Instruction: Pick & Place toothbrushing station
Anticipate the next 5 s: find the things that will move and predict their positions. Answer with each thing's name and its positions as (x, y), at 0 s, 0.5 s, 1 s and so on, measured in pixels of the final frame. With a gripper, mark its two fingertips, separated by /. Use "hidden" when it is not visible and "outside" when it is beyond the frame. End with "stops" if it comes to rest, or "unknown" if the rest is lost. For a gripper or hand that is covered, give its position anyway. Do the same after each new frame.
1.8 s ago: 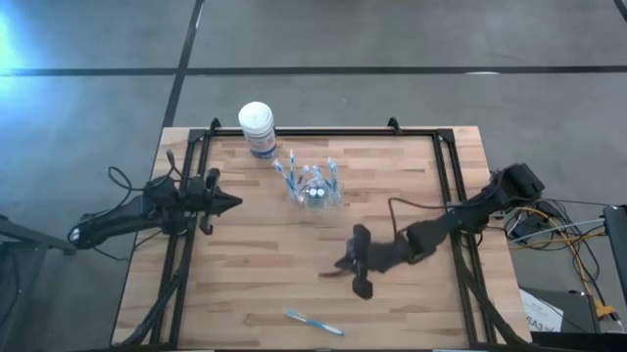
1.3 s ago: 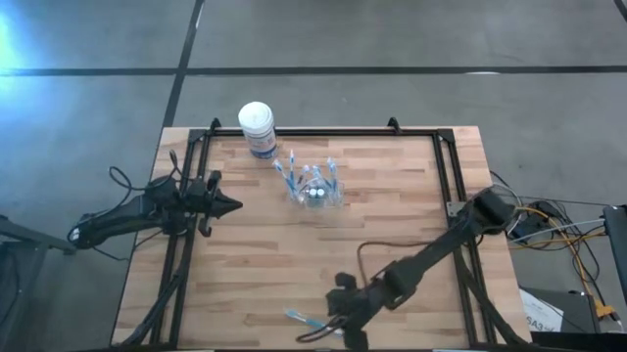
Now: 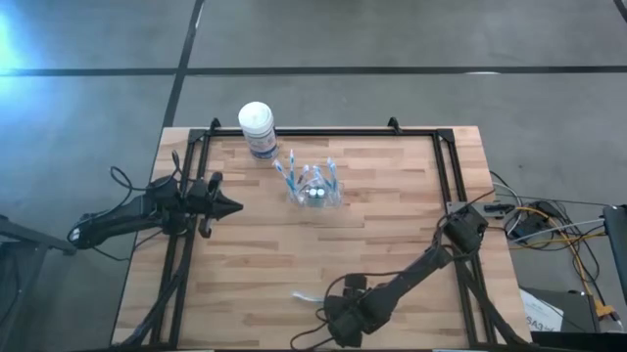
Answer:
blue and white toothbrush: (320, 301) (315, 293) (302, 260) (308, 242) (315, 224) (314, 224) (313, 223) (312, 223) (313, 223) (313, 221) (290, 207)
robot's left gripper: (242, 207)/(242, 208) (242, 208)/(242, 210) (243, 208)/(242, 209) (246, 200)/(246, 201) (249, 191)/(249, 192) (269, 198)/(268, 206) (289, 200)/(286, 216) (309, 209)/(304, 225) (310, 211)/(307, 222) (309, 219)/(309, 220) (286, 208)/(286, 210)
robot's right gripper: (342, 313)/(343, 301) (339, 296)/(339, 295) (319, 260)/(320, 259) (314, 224)/(314, 224) (315, 225)/(315, 224) (313, 225)/(313, 224) (312, 226)/(313, 225) (313, 224)/(313, 224) (313, 225)/(313, 224) (312, 228)/(313, 222) (312, 227)/(316, 213)

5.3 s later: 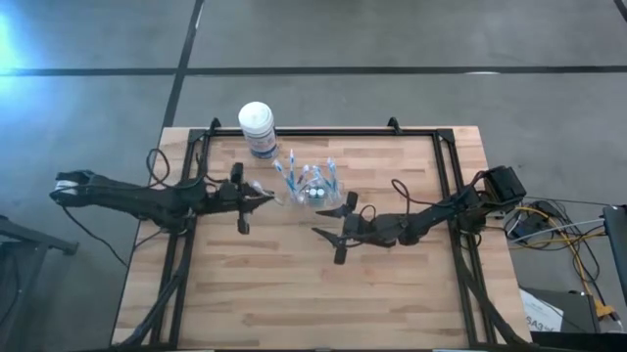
blue and white toothbrush: (268, 195) (278, 189) (288, 184) (292, 184) (293, 187) stops
robot's left gripper: (272, 192)/(273, 194) (281, 177)/(282, 178) (297, 179)/(298, 180) (304, 185)/(304, 186) (301, 184)/(304, 189) (300, 181)/(304, 190) (283, 169)/(288, 178) (249, 189)/(249, 196) (225, 196)/(225, 196) (234, 205)/(234, 205) (237, 211)/(237, 211)
robot's right gripper: (312, 227)/(316, 213) (312, 227)/(316, 212) (312, 227)/(315, 213) (312, 227)/(315, 213) (312, 227)/(315, 213) (312, 227)/(315, 213) (312, 227)/(315, 213) (319, 234)/(319, 225) (367, 212)/(367, 212) (384, 197)/(384, 196) (394, 199)/(394, 198)

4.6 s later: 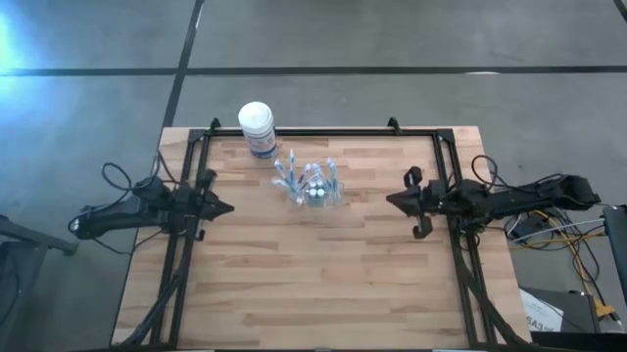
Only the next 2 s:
robot's left gripper: (233, 208)/(233, 208) (237, 211)/(237, 211) (243, 217)/(243, 217) stops

